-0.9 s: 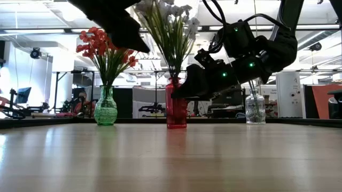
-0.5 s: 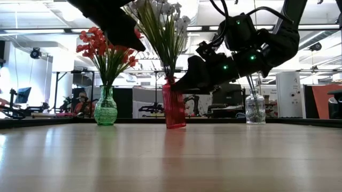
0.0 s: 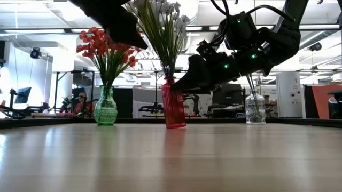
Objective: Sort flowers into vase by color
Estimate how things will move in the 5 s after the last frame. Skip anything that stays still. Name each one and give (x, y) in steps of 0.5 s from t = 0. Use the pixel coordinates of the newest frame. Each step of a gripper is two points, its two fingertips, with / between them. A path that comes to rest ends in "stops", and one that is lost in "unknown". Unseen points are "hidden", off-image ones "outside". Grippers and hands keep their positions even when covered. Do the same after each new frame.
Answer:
white flower bouquet: (162, 39) (170, 38) stops
robot's left gripper: (141, 43)/(146, 47) (143, 39)/(148, 44) (124, 17)/(127, 18) (120, 12)/(124, 9) (108, 1)/outside (92, 8)/(90, 0) (79, 14)/(76, 6) (83, 31)/(79, 23) (84, 45)/(80, 39) (84, 42)/(80, 36) (84, 42)/(80, 36)
robot's right gripper: (173, 88)/(181, 92) (173, 89)/(182, 92) (193, 81)/(199, 84) (203, 54)/(207, 62) (217, 22)/(212, 34) outside/(243, 14) outside/(267, 2) outside/(274, 9) (289, 16)/(269, 27) (289, 19)/(268, 32) (289, 19)/(268, 32)

